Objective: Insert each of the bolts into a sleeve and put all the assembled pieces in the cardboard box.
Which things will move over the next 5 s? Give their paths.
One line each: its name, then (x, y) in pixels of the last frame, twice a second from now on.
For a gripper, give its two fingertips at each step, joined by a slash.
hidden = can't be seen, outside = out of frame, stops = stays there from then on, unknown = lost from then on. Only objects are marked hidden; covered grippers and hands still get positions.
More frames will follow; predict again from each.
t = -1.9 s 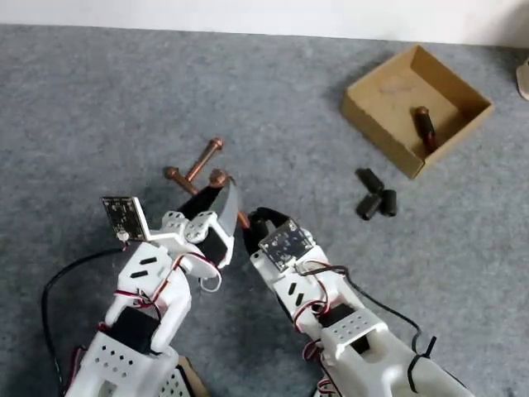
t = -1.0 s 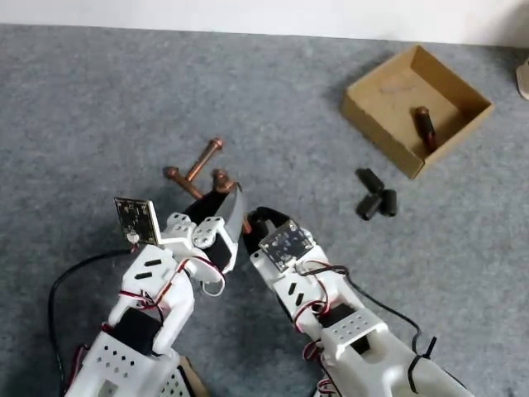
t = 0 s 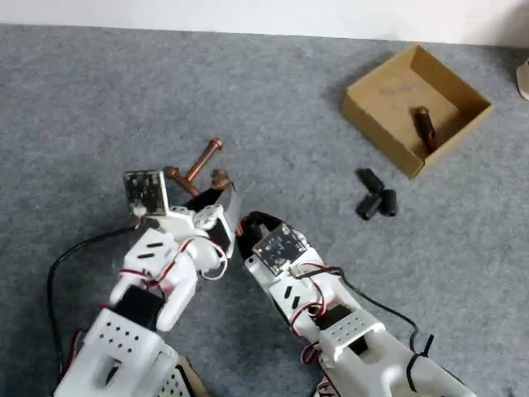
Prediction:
copper bolt: (230, 202) (233, 196) (233, 196) (236, 197) (236, 198) (231, 197) (237, 186) (259, 168) (270, 161) (267, 159) (266, 159)
black sleeve: (254, 232) (254, 231) (254, 231) (254, 231) (254, 231) (258, 225) (273, 197) stops
left gripper: (224, 189)/(232, 183) (226, 177)/(236, 171) (226, 177)/(236, 171) (230, 179)/(241, 173) (230, 180)/(241, 174) (226, 178)/(238, 174) (233, 167)/(247, 163) (256, 149)/(269, 145) (268, 143)/(281, 139) (261, 138)/(273, 135) (260, 138)/(272, 135)
right gripper: (239, 222)/(254, 213) (240, 222)/(254, 212) (240, 222)/(254, 212) (240, 222)/(254, 212) (240, 222)/(254, 212) (246, 217)/(260, 208) (263, 190)/(280, 181) stops

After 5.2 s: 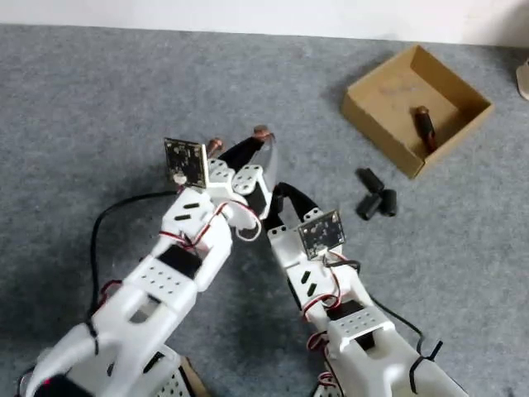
copper bolt: (266, 160) (269, 158) (272, 165) (269, 173) (287, 185) (305, 197) (322, 208) (348, 184) (365, 155) hidden hidden
black sleeve: (276, 200) (275, 200) (275, 200) (277, 201) (292, 203) (307, 206) (322, 208) (348, 184) (365, 155) hidden hidden
left gripper: (260, 139)/(273, 135) (264, 136)/(278, 132) (267, 144)/(280, 141) (263, 162)/(292, 164) (255, 160)/(286, 160) (247, 159)/(280, 157) (239, 157)/(274, 154) (238, 168)/(271, 166) stops
right gripper: (267, 192)/(283, 184) (266, 192)/(282, 184) (267, 192)/(283, 184) (268, 193)/(283, 184) (282, 194)/(299, 188) (296, 195)/(315, 192) (310, 196)/(331, 195) (336, 174)/(356, 174) (366, 143)/(384, 141) (391, 131)/(409, 129) (405, 120)/(421, 117)

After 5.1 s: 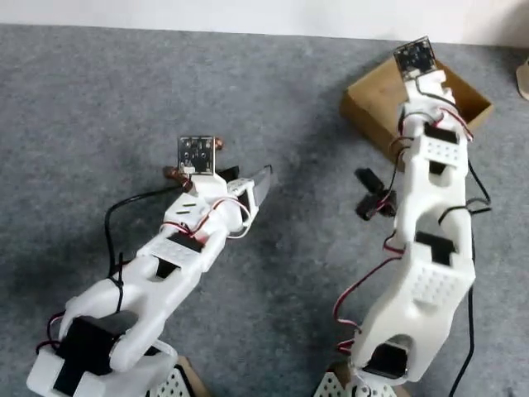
right gripper: (407, 118)/(424, 115) (403, 129)/(419, 128) (395, 134)/(424, 135) (398, 134)/(430, 137) (401, 155)/(433, 162) (370, 184)/(408, 196) (366, 203)/(403, 210) (369, 218)/(404, 218) (358, 220)/(394, 216) (353, 220)/(392, 214) (357, 217)/(396, 212)

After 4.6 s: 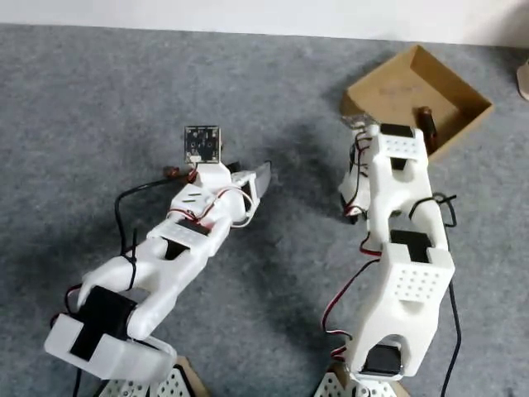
black sleeve: (369, 206) (369, 206) (368, 201) (366, 201) (364, 197) (364, 196) (364, 195) (364, 194) (363, 194) hidden hidden
left gripper: (238, 162)/(269, 160) (241, 162)/(272, 163) (241, 162)/(272, 163) (242, 163)/(273, 164) (242, 163)/(274, 164) (242, 163)/(274, 164) (242, 163)/(274, 164) (239, 166)/(270, 167) (220, 178)/(248, 179) (185, 169)/(213, 162) (169, 169)/(196, 159)
right gripper: (353, 220)/(392, 214) (358, 217)/(397, 211) (363, 204)/(398, 207) (359, 209)/(396, 209) (356, 206)/(394, 208) (355, 204)/(392, 207) (355, 198)/(385, 201) (354, 194)/(377, 196) (351, 197)/(371, 197) (341, 205)/(361, 205) (336, 209)/(356, 209)

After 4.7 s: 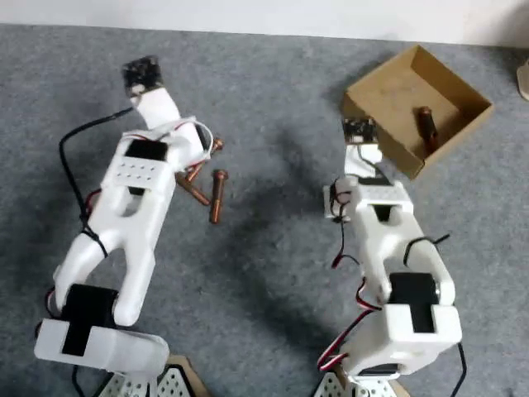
copper bolt: (187, 185) (187, 185) (187, 185) (187, 185) (187, 185) (187, 185) (187, 186) (186, 187) (185, 189) (184, 191) (180, 194)
copper bolt: (204, 160) (204, 160) (204, 160) (204, 159) (201, 156) (199, 153) stops
left gripper: (171, 165)/(199, 156) (168, 171)/(194, 161) (164, 177)/(190, 166) (161, 182)/(186, 170) (162, 184)/(186, 170) (162, 186)/(185, 170) (163, 189)/(185, 170) (166, 193)/(186, 173) (169, 197)/(187, 176) (171, 199)/(186, 180) (172, 199)/(182, 186)

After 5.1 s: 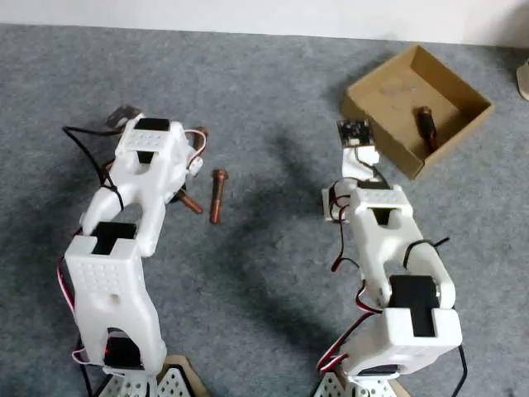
copper bolt: (179, 194) (191, 180) (203, 165) (217, 135) (246, 121) (254, 135) (256, 126) (269, 156) (272, 160) (270, 165) (277, 174)
black sleeve: hidden hidden (339, 208) (333, 213) (325, 197) (324, 195) (314, 200) (303, 204) (298, 204) stops
left gripper: (172, 198)/(181, 187) (184, 182)/(193, 172) (196, 165)/(205, 157) (211, 131)/(222, 127) (240, 118)/(253, 116) (249, 129)/(262, 127) (251, 119)/(264, 116) (265, 149)/(278, 146) (267, 151)/(280, 148) (263, 158)/(277, 155) (271, 169)/(285, 166)
right gripper: (336, 209)/(355, 209) (332, 205)/(351, 204) (329, 201)/(347, 198) (323, 203)/(341, 200) (314, 185)/(333, 181) (312, 185)/(331, 179) (302, 189)/(321, 183) (290, 194)/(308, 187) (284, 194)/(303, 188) stops

